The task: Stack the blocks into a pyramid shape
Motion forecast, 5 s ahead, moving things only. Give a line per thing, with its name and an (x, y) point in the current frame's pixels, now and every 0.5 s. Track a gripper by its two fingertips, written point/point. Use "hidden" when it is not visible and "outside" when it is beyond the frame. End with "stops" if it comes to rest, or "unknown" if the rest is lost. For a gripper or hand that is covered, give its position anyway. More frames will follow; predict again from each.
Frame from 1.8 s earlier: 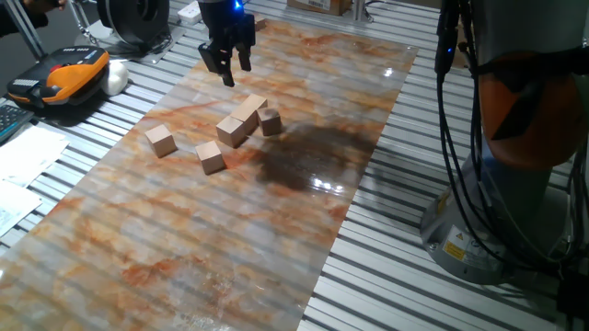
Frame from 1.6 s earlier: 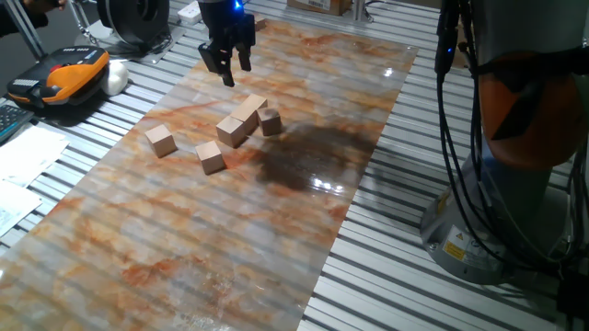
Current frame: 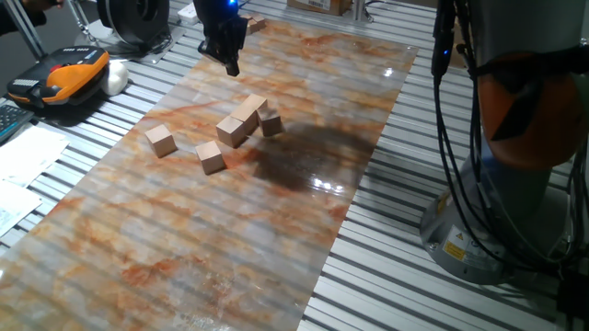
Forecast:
gripper: (234, 73)/(234, 73) (232, 74)/(232, 74) (232, 74)/(232, 74) (233, 75)/(233, 75) (234, 78)/(234, 78) (238, 85)/(238, 85) (244, 88)/(244, 88) (249, 92)/(249, 92) (255, 96)/(255, 96) (261, 100)/(261, 100) (264, 99)/(264, 99)

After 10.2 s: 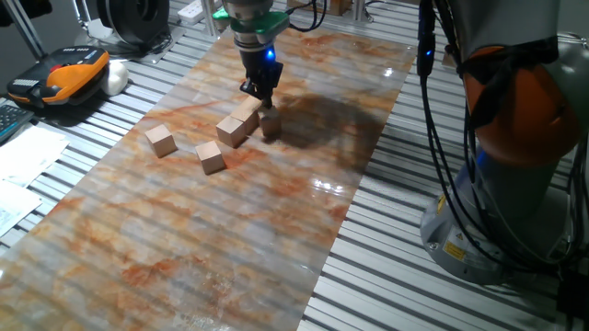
gripper: (267, 106)/(267, 106) (264, 110)/(268, 107) (260, 113)/(273, 103) (261, 113)/(278, 105) (260, 114)/(278, 105) (255, 115)/(279, 105) (255, 116)/(279, 107) (256, 117)/(279, 108) (256, 119)/(280, 109) (258, 122)/(282, 113) (263, 122)/(279, 115)

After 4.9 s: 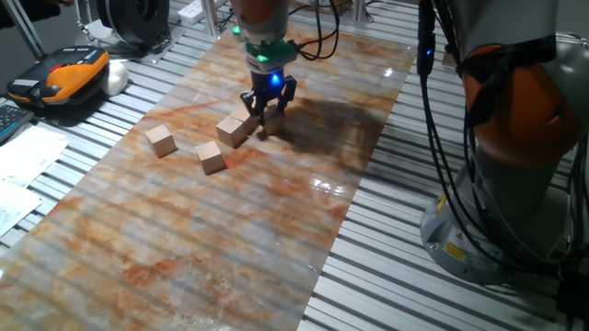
wooden cube: (271, 120) (273, 119) (276, 116) (276, 111) (271, 106) (262, 100) (254, 98) (250, 99) stops
gripper: (262, 122)/(280, 115) (264, 122)/(280, 115) (267, 119)/(282, 111) (269, 116)/(282, 107) (266, 110)/(278, 100) (256, 104)/(267, 93) (248, 101)/(259, 90) (245, 102)/(255, 92) stops

